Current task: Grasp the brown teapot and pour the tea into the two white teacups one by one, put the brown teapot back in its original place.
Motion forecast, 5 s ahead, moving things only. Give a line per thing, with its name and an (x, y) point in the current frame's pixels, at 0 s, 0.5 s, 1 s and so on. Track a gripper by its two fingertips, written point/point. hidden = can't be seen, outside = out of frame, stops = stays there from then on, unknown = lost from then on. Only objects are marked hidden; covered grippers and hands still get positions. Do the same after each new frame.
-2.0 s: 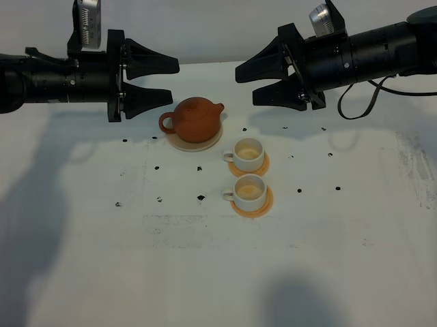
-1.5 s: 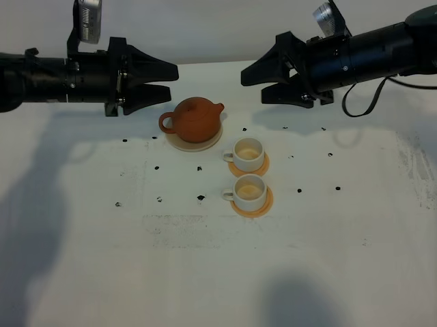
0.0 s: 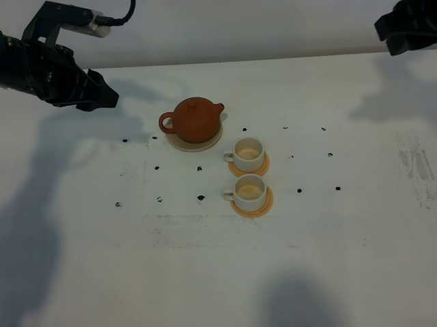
left gripper: (118, 96)/(115, 104) (116, 96)/(113, 104) (115, 97)/(111, 105) (111, 100)/(106, 111) (110, 103)/(104, 116) (111, 106)/(106, 120) (111, 104)/(107, 119) (110, 102)/(107, 117) (110, 99)/(107, 116) (117, 98)/(113, 114) (137, 98)/(128, 114)

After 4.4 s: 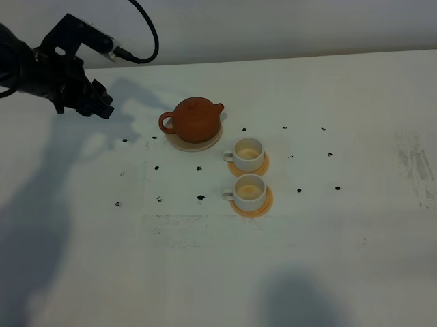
left gripper: (113, 99)/(110, 115) (133, 95)/(125, 112) (152, 107)/(136, 124) (161, 118)/(143, 131) (165, 122)/(142, 136) (168, 125)/(142, 141) (173, 126)/(149, 142) (175, 127)/(150, 141) (173, 131)/(146, 143) (170, 128)/(142, 142) (170, 127)/(141, 141)

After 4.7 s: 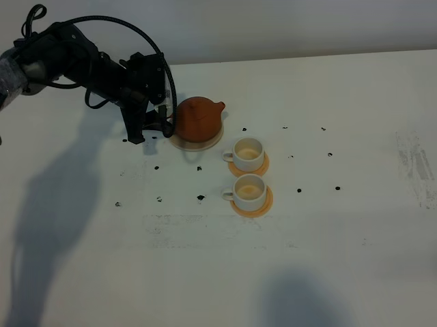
brown teapot: (197, 119) (197, 119) (197, 119) (197, 119) (197, 120) (199, 119) (202, 118) (204, 114) (206, 109) (205, 106) (198, 106)
left gripper: (169, 127)/(140, 142) (171, 127)/(142, 141) (170, 126)/(142, 141) (169, 127)/(142, 143) (170, 124)/(147, 140) (171, 120)/(157, 132) (174, 118)/(168, 123) (177, 112)/(172, 117) (180, 107)/(176, 111) (179, 103)/(174, 108) (170, 103)/(165, 109)

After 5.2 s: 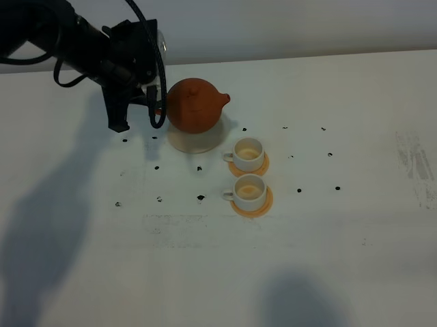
brown teapot: (193, 106) (192, 111) (203, 118) (206, 120) (209, 122) (211, 122) (212, 119) (214, 116) (216, 116) stops
left gripper: (164, 104)/(160, 110) (164, 105)/(161, 111) (176, 109)/(173, 114) (180, 109)/(177, 114) (186, 108)/(182, 114) (188, 107)/(185, 113) (190, 103)/(186, 109) (193, 100)/(189, 106) (196, 99)/(192, 104) (197, 98)/(193, 103) (196, 95)/(192, 101)

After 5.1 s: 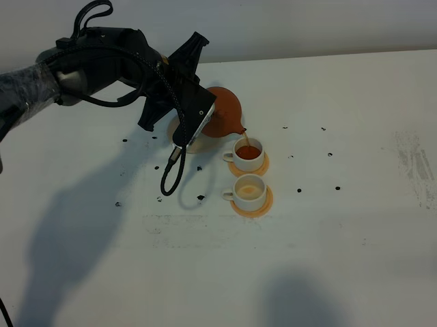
brown teapot: (216, 112) (217, 112) (217, 112) (219, 113) (219, 113) (220, 114) (226, 120) (223, 113) (227, 108) (233, 105) (239, 101)
left gripper: (196, 95)/(192, 100) (197, 95)/(193, 100) (198, 95)/(194, 101) (200, 96)/(196, 101) (200, 96)/(196, 102) (201, 97)/(197, 102) (204, 105)/(200, 110) (198, 102)/(195, 107) (202, 102)/(199, 108) (210, 104)/(206, 111) (217, 106)/(213, 114)

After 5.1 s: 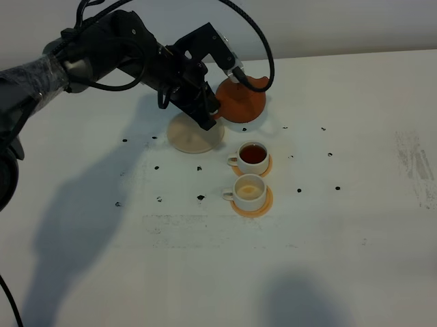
brown teapot: (240, 100) (240, 101) (241, 108) (243, 116) (239, 108) (232, 97) (223, 100) (211, 112) (204, 129) (198, 147) (193, 156)
left gripper: (218, 106)/(215, 115) (220, 107)/(216, 116) (221, 114)/(218, 123) (224, 122)/(221, 131) (219, 115)/(215, 124) (210, 105)/(207, 114) (199, 108)/(195, 116) (186, 121)/(182, 130) (177, 135)/(173, 143) (168, 149)/(165, 157) (162, 156)/(159, 163)

